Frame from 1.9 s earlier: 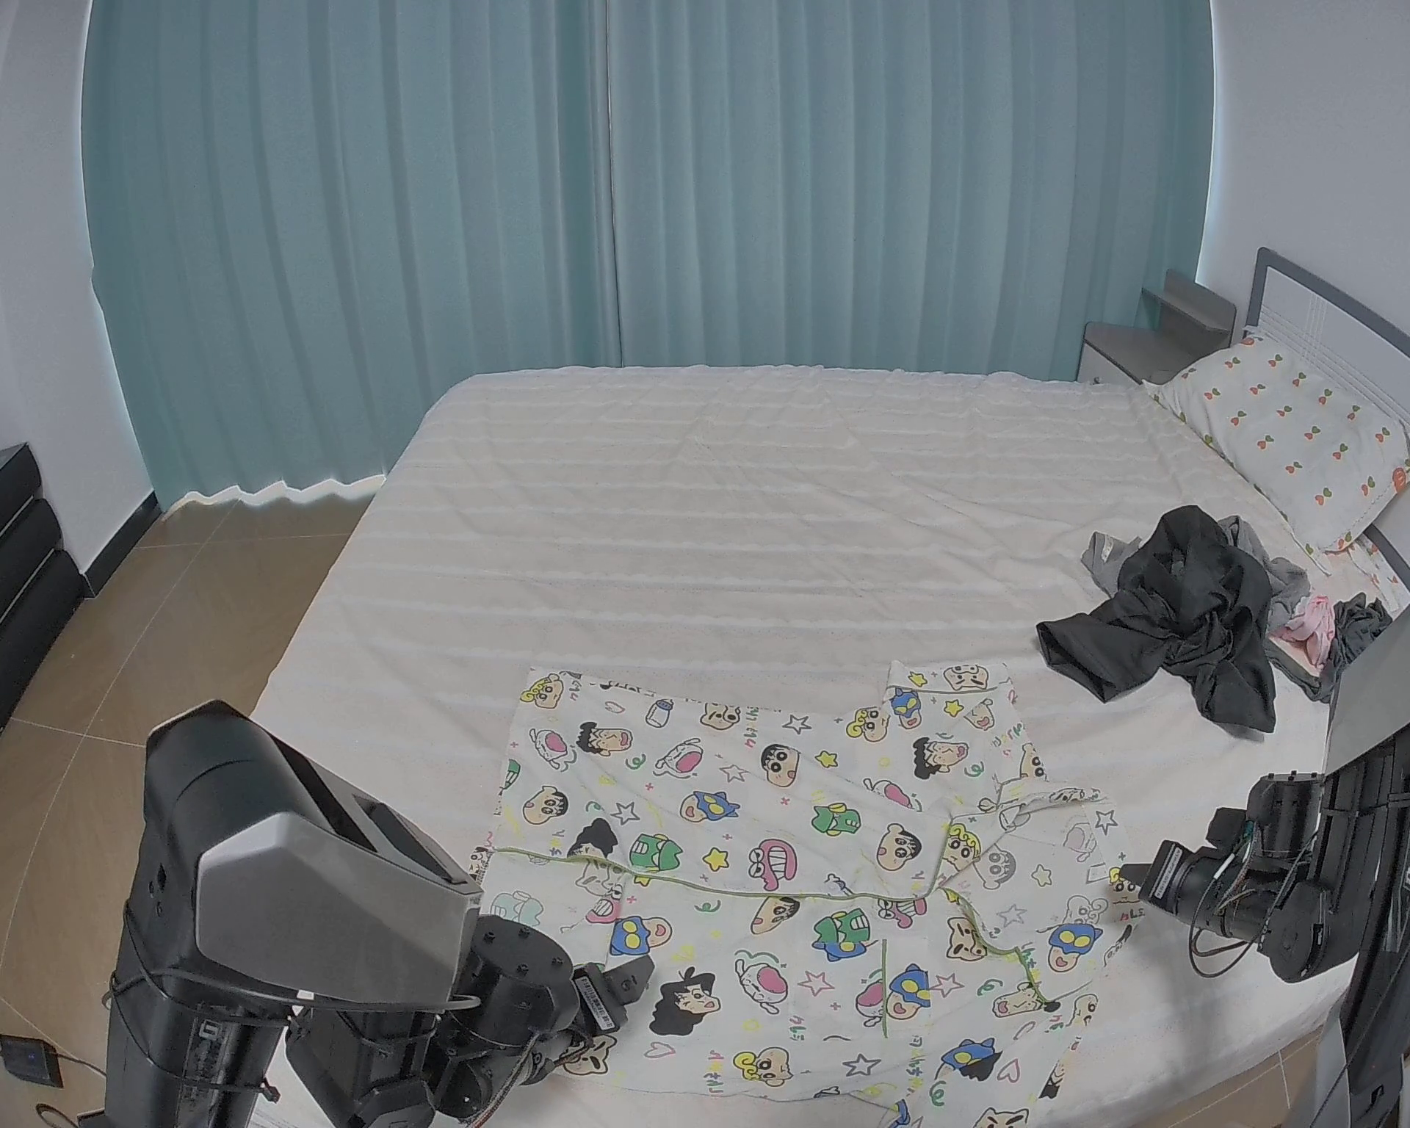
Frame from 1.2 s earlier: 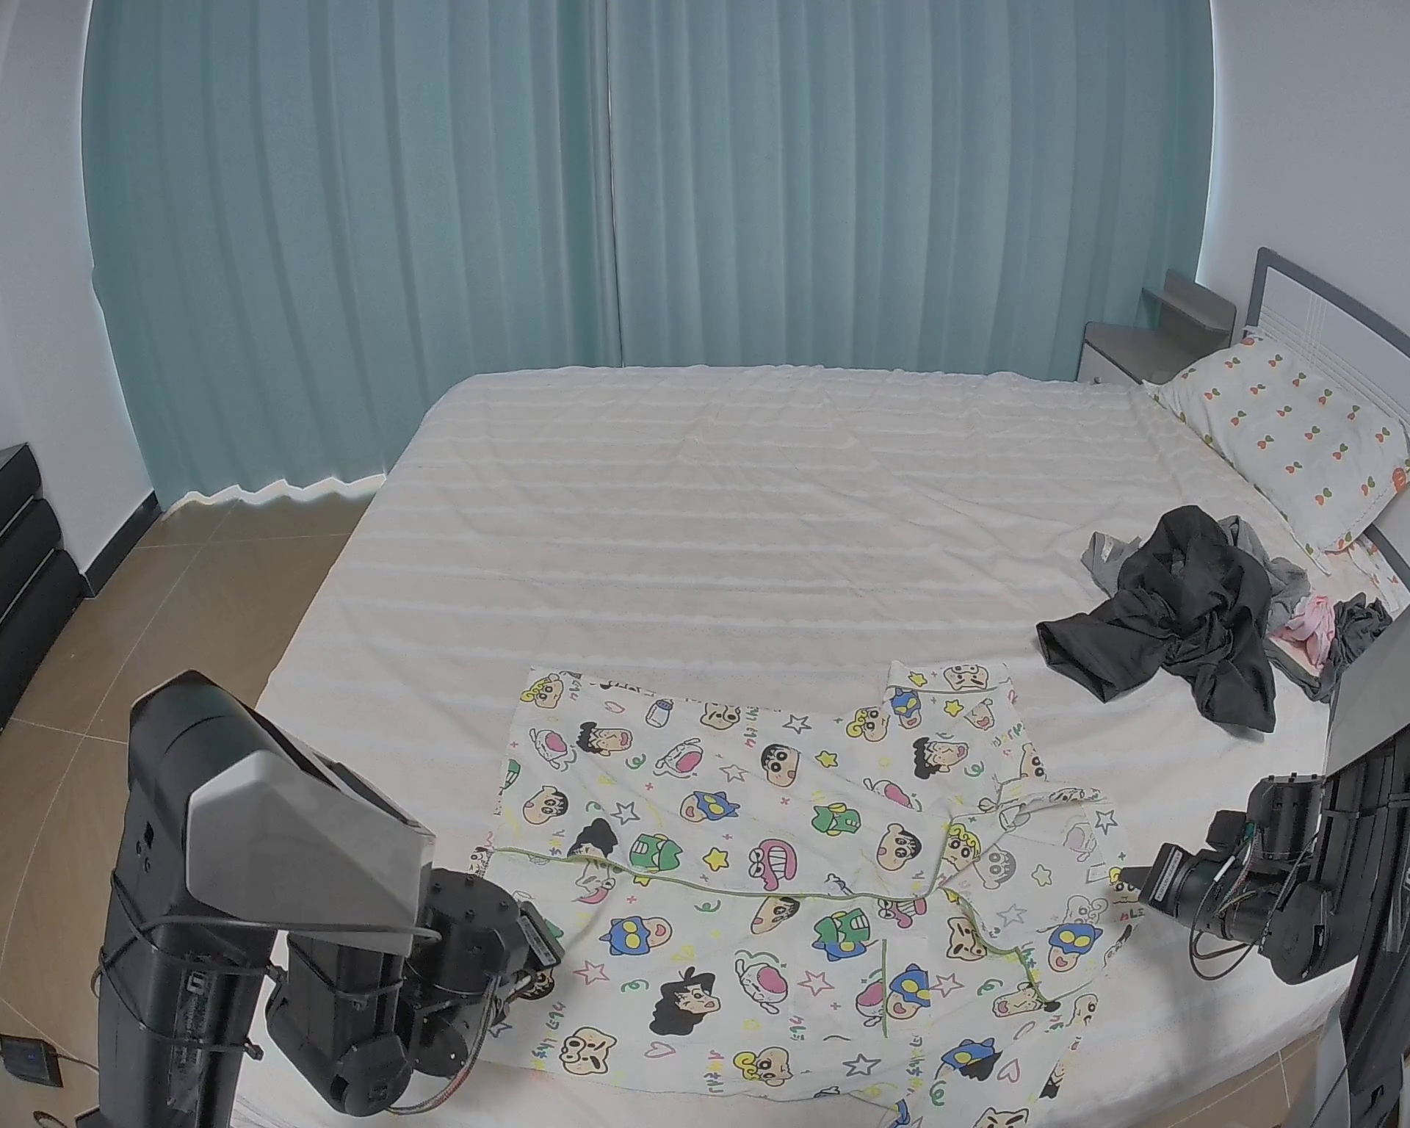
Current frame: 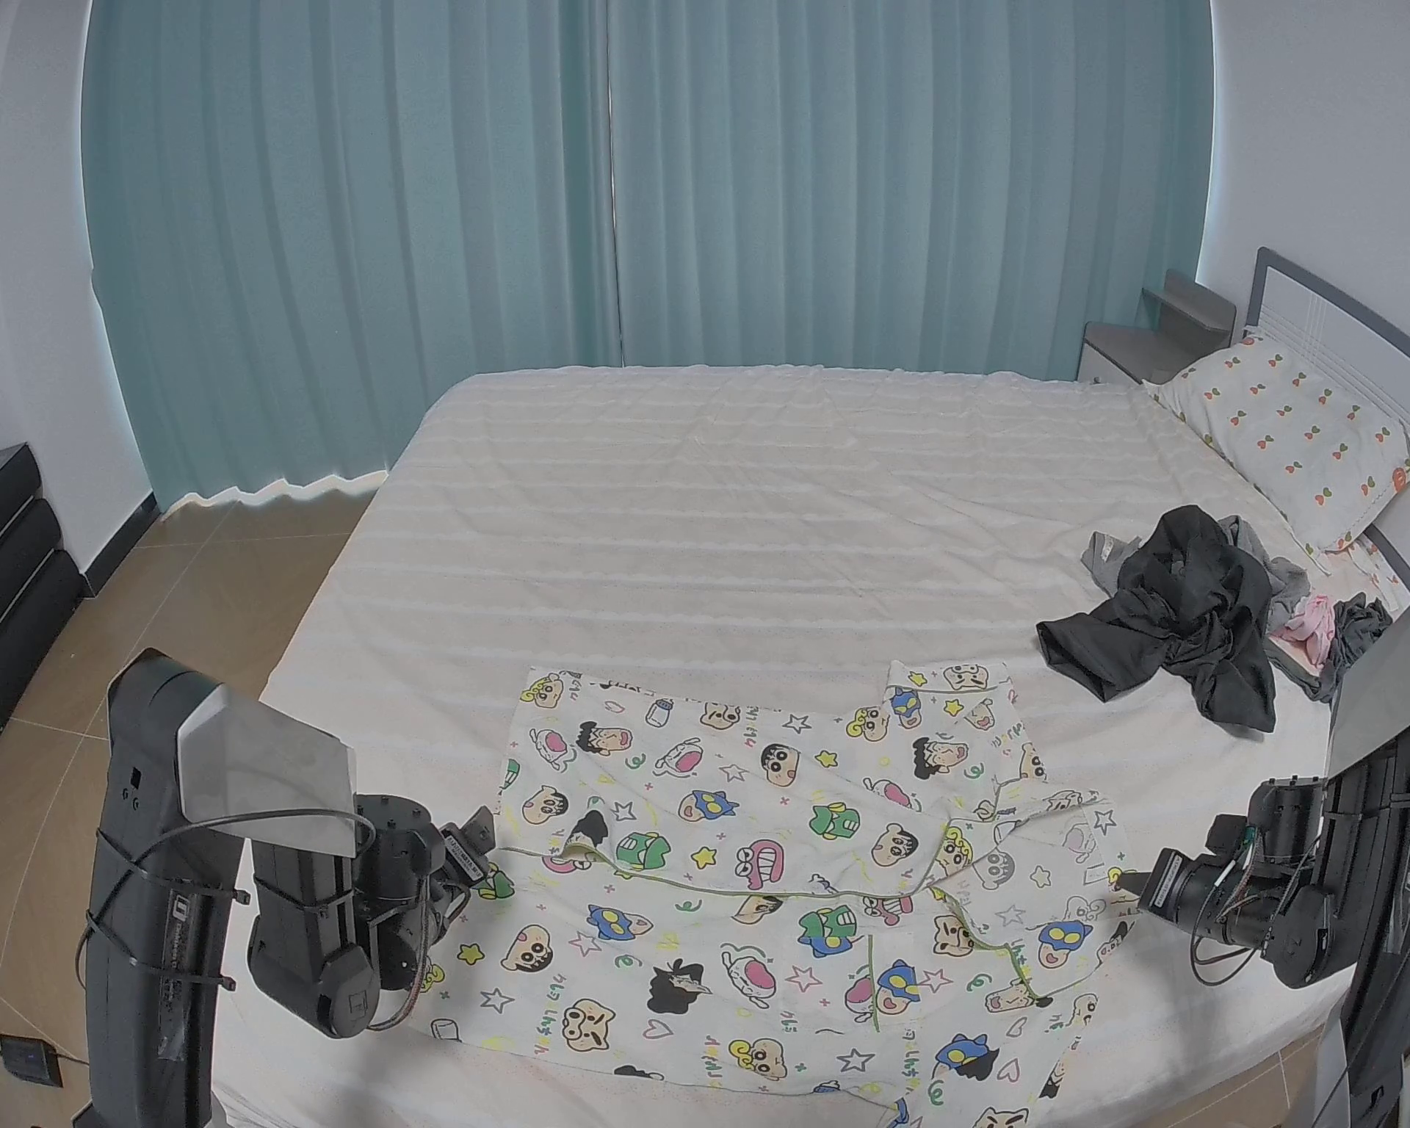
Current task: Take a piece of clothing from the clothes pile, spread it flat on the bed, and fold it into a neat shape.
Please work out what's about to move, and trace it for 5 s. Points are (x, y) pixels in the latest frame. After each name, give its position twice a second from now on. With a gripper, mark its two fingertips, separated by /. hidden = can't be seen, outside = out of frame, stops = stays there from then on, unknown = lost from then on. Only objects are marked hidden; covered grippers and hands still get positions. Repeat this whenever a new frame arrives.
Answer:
white cartoon-print pajama shirt: (797, 886) (795, 866) (790, 825) (783, 768) (780, 751) (780, 751) (780, 751) (786, 744) (794, 735) stops
robot's left gripper: (406, 866)/(480, 818) (423, 905)/(482, 845) (423, 904)/(482, 843) (424, 905)/(482, 843) (425, 904)/(483, 843) (426, 906)/(485, 844) (427, 908)/(485, 847) (426, 912)/(485, 852) (426, 913)/(485, 853) (429, 915)/(489, 854) (436, 903)/(495, 843)
robot's right gripper: (1119, 881)/(1122, 883) (1105, 890)/(1107, 891) (1095, 902)/(1098, 903) (1046, 901)/(1104, 921) (1029, 825)/(1088, 850) (1072, 741)/(1124, 779) (1040, 712)/(1090, 753) (1052, 730)/(1054, 732) (1079, 673)/(1081, 675) (1086, 645)/(1097, 654) (1080, 692)/(1131, 738)

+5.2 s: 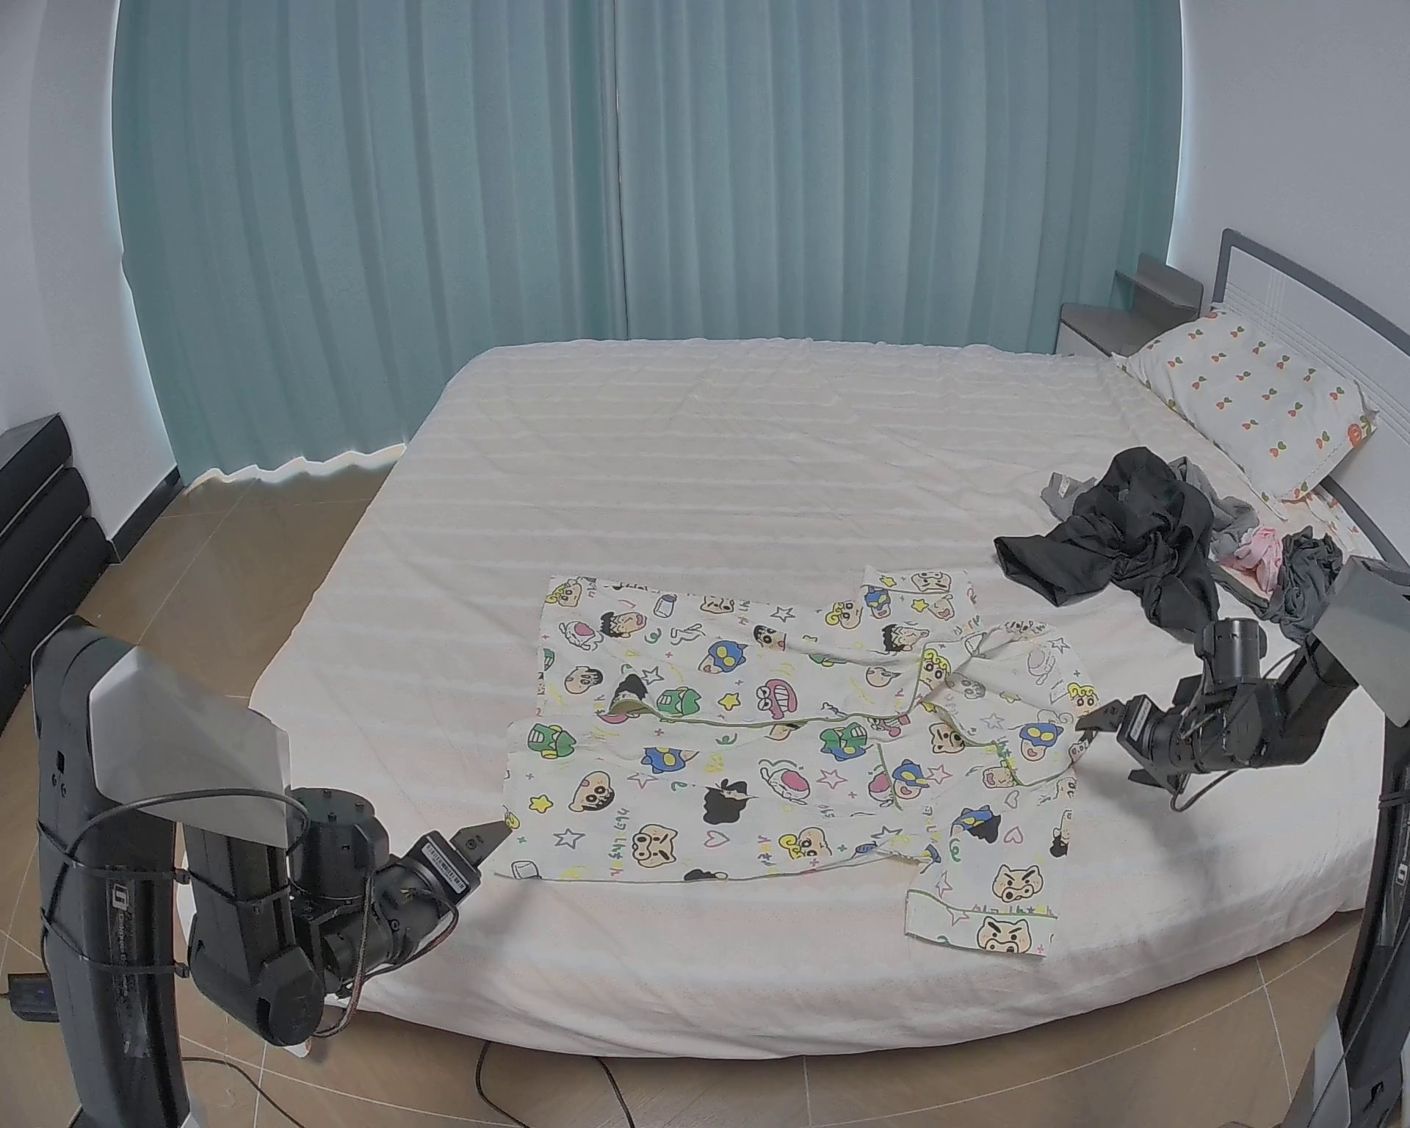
white cartoon-print pajama shirt: (802, 736) (802, 736) (802, 736) (802, 736) (800, 736) (798, 736) (796, 743) (791, 762) (786, 779) (782, 795) (782, 804)
robot's left gripper: (449, 885)/(510, 828) (485, 854)/(566, 824) (491, 858)/(575, 837) (528, 835)/(532, 834) (514, 831)/(518, 830) (511, 836)/(515, 835) (497, 851)/(501, 850) (481, 880)/(485, 879) (470, 915)/(474, 914) (471, 955)/(475, 954) (473, 954)/(478, 954)
robot's right gripper: (1075, 737)/(1127, 784) (1027, 817)/(1086, 848) (1018, 848)/(1081, 873) (1007, 897)/(1077, 902) (974, 918)/(1046, 916) (1016, 924)/(1020, 923) (1036, 940)/(1040, 940) (1046, 969)/(1050, 969) (1049, 998)/(1053, 998) (1052, 1024)/(1055, 1023) (1057, 993)/(1061, 992)

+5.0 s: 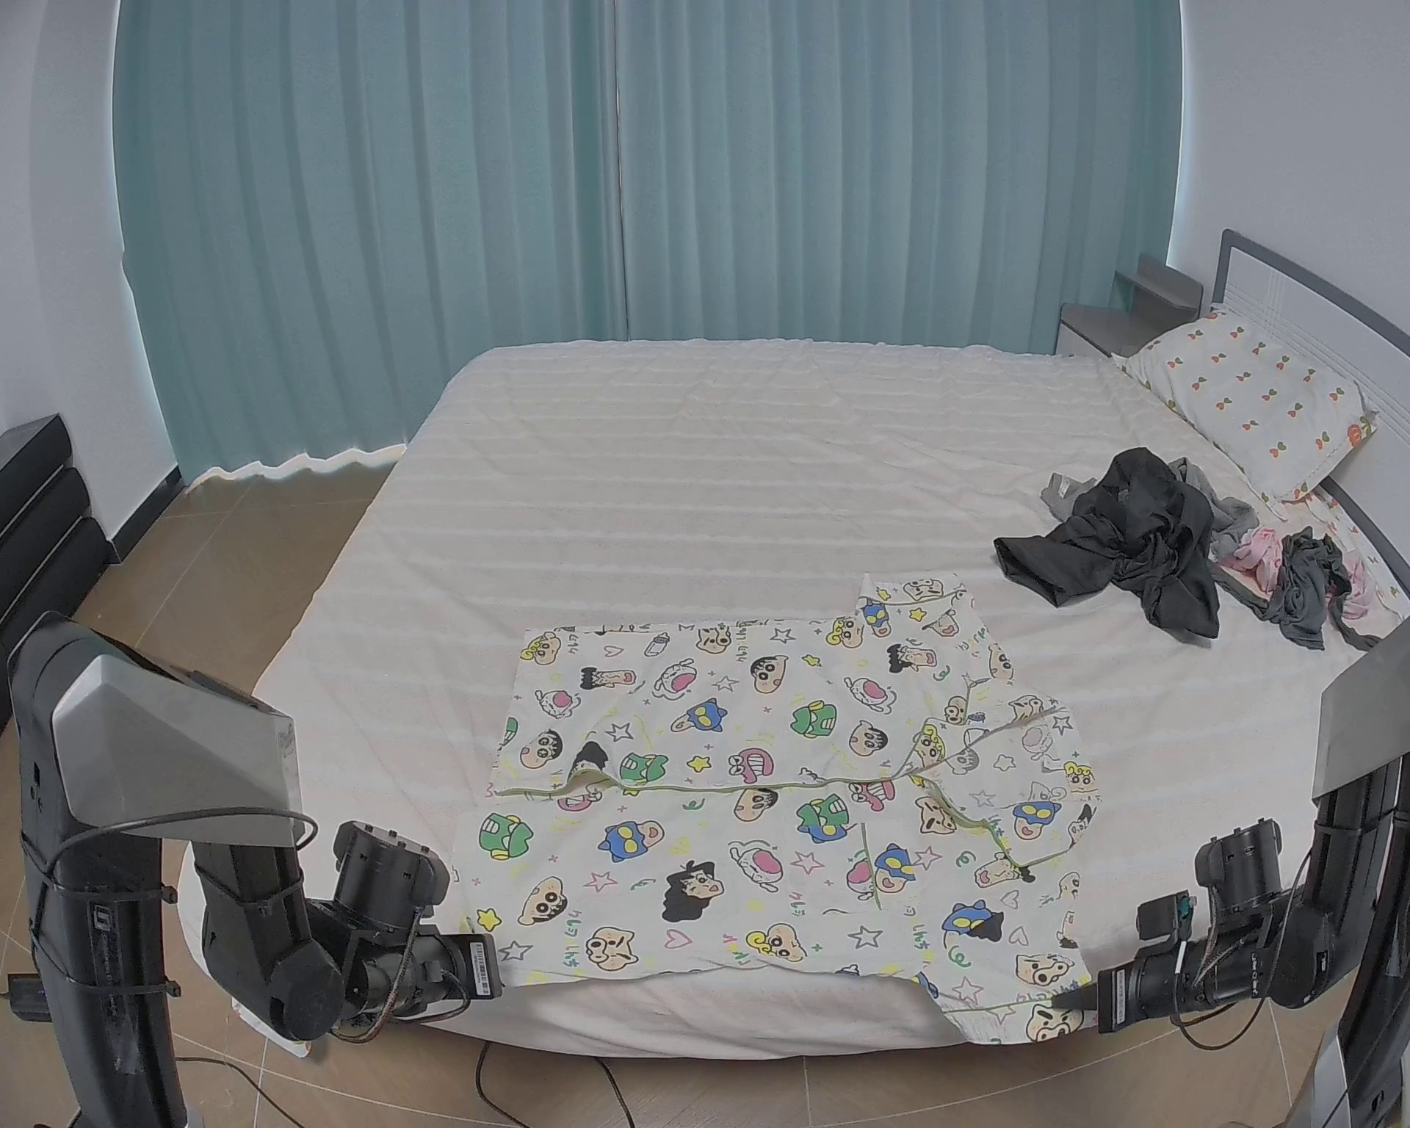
white cartoon-print pajama shirt: (782, 804) (786, 782) (789, 758) (789, 742) stops
robot's left gripper: (473, 954)/(478, 954) (498, 863)/(502, 862) (500, 782)/(504, 781) (506, 751)/(510, 749) (519, 748)/(522, 746) (453, 762)/(514, 701) (416, 777)/(464, 701) (408, 810)/(437, 721) (409, 822)/(440, 733) stops
robot's right gripper: (1057, 993)/(1061, 992) (1057, 910)/(1060, 909) (1057, 822)/(1061, 823) (1050, 740)/(1053, 741) (1029, 704)/(1033, 705) (1005, 696)/(1060, 735) (1007, 705)/(1056, 767) (979, 737)/(1029, 801) (972, 726)/(1022, 789) (966, 725)/(1013, 785) (994, 763)/(996, 766)

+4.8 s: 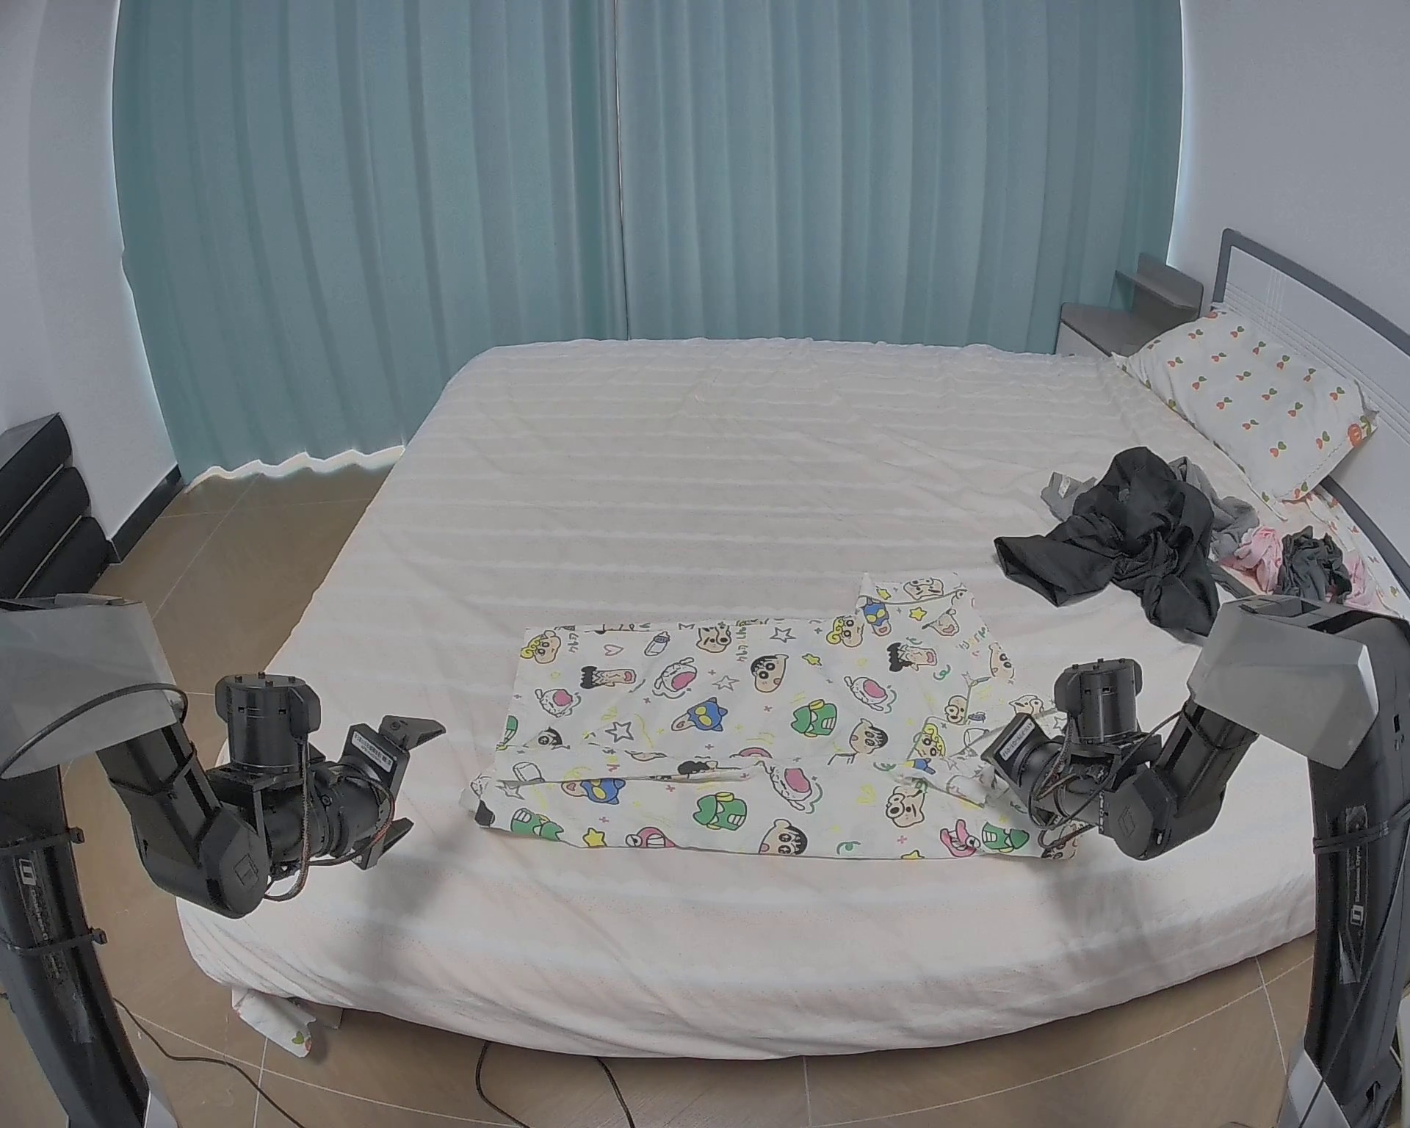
robot's right gripper: (990, 758)/(994, 764) (989, 755)/(991, 758) (998, 770)/(1000, 772) (995, 739)/(998, 742) (998, 711)/(1001, 714) (1001, 729)/(1004, 731) (967, 740)/(1043, 803) (995, 719)/(1068, 777) (1011, 763)/(1074, 798) (1020, 765)/(1075, 803) (1043, 781)/(1045, 783)

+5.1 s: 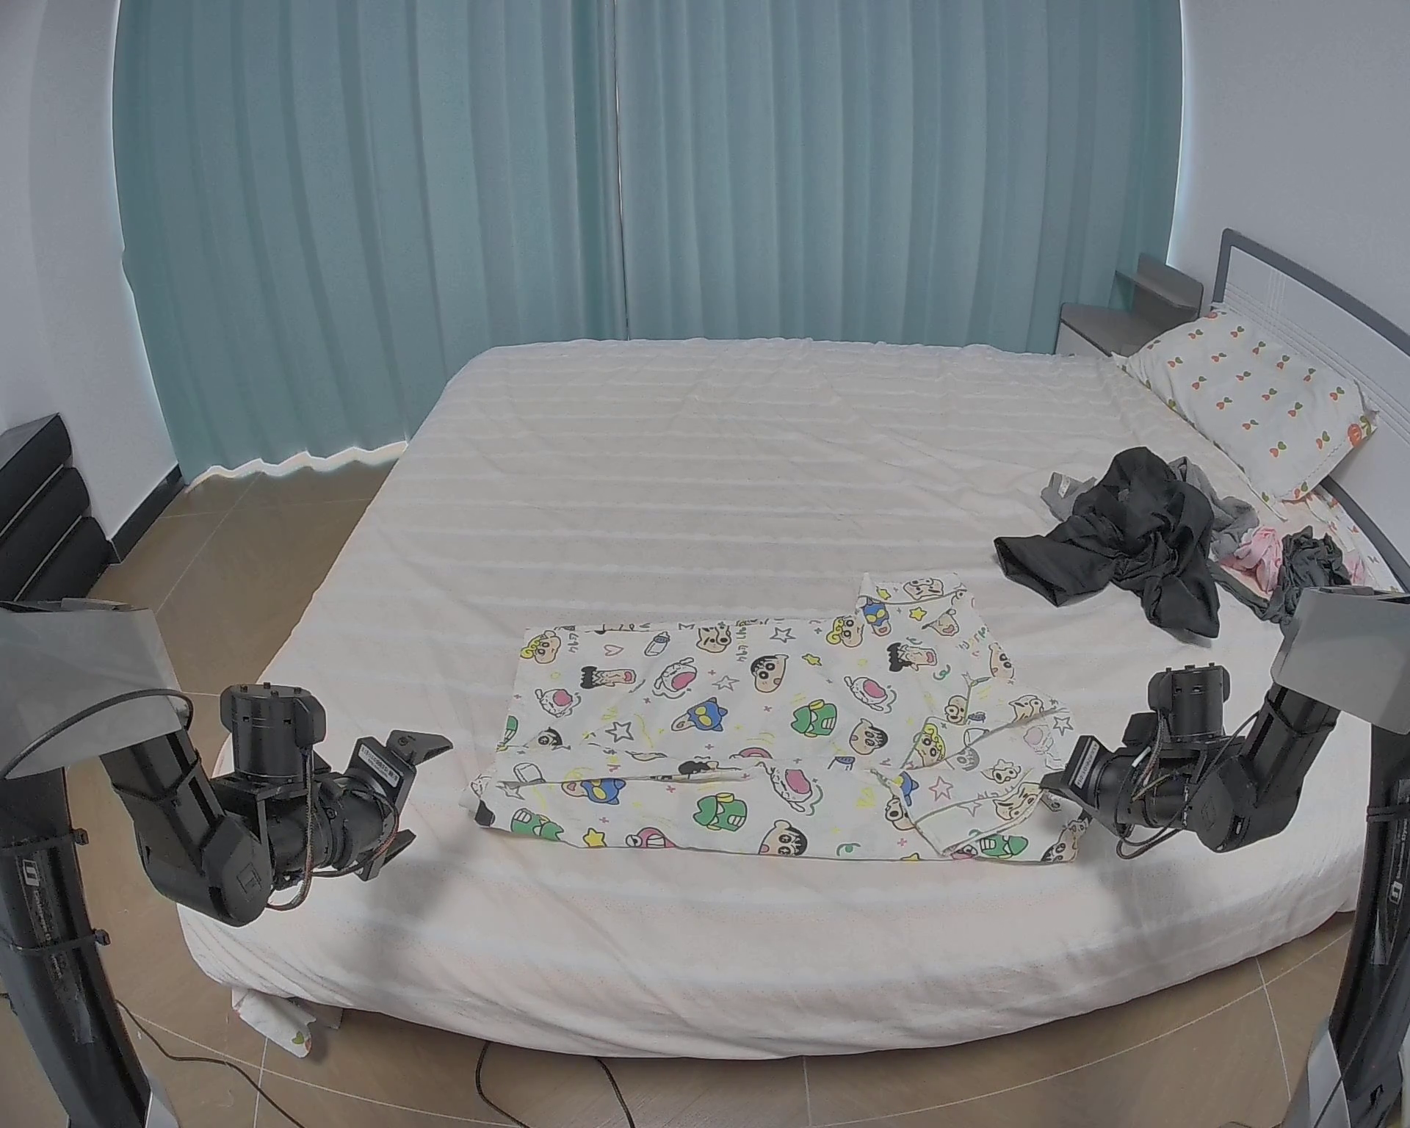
white cartoon-print pajama shirt: (789, 734) (789, 734) (789, 734) (789, 734) (789, 734) (789, 734) (790, 743) (795, 791) (798, 833) (800, 855) (800, 855)
robot's left gripper: (411, 833)/(446, 748) (411, 834)/(446, 749) (412, 834)/(447, 750) (412, 835)/(448, 750) (412, 835)/(447, 750) (412, 831)/(447, 746) (428, 827)/(459, 744) (436, 843)/(470, 760) (474, 882)/(531, 816) (517, 933)/(598, 886) (521, 901)/(609, 866)
robot's right gripper: (1042, 782)/(1045, 784) (1041, 806)/(1044, 808) (1016, 805)/(1079, 838) (904, 758)/(976, 796) (847, 765)/(919, 806) (856, 734)/(922, 789) (967, 714)/(1019, 781) (1002, 730)/(1051, 795) (996, 740)/(1047, 803) (988, 757)/(1042, 814) (986, 760)/(1041, 816)

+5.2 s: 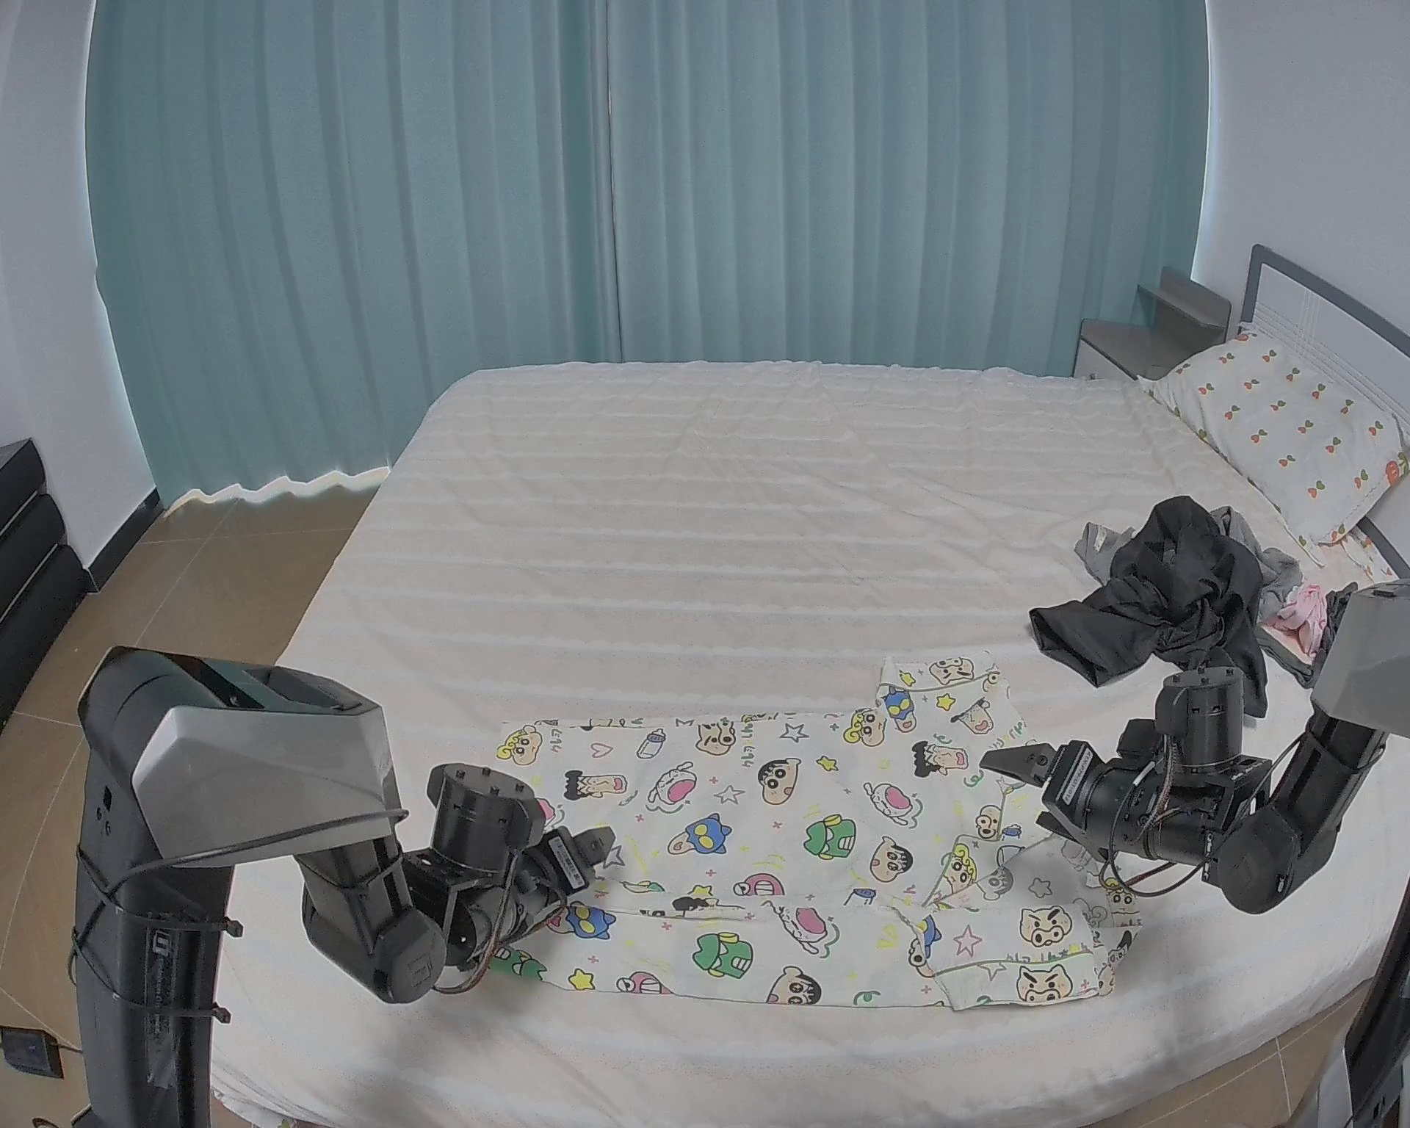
robot's left gripper: (519, 865)/(604, 825) (485, 783)/(559, 732) (471, 828)/(547, 804) (467, 861)/(544, 874) (470, 873)/(546, 887) (485, 900)/(488, 900) (478, 899)/(485, 900) (449, 817)/(527, 814) (472, 833)/(552, 840) (494, 858)/(516, 860) (492, 875)/(496, 875)
robot's right gripper: (986, 761)/(1041, 816) (984, 766)/(1039, 821) (982, 772)/(1037, 826) (981, 776)/(1037, 830) (980, 781)/(1037, 832) (977, 783)/(1034, 835) stops

